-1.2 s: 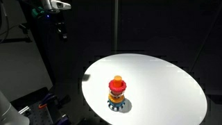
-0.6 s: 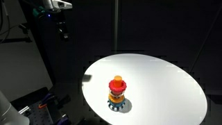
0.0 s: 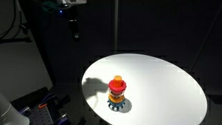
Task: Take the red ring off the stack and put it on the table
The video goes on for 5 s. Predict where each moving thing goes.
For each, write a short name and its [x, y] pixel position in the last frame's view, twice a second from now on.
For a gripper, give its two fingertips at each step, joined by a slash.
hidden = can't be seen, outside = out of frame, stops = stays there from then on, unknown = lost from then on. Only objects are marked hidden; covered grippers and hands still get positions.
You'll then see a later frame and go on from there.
black robot gripper: [77, 41]/[78, 39] [92, 56]/[93, 54] [100, 66]/[101, 64] [100, 67]/[101, 64] [102, 71]/[103, 68] [106, 79]/[107, 76] [108, 86]/[110, 82] [109, 88]/[111, 82] [110, 90]/[113, 83] [112, 90]/[114, 85] [113, 91]/[116, 86]

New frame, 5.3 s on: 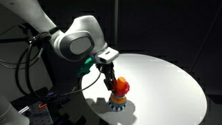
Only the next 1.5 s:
red ring: [121, 87] [122, 87] [125, 78] [124, 76]
black robot gripper: [114, 92]/[117, 87] [116, 91]/[118, 86] [119, 82]/[120, 77] [113, 70]/[115, 68]

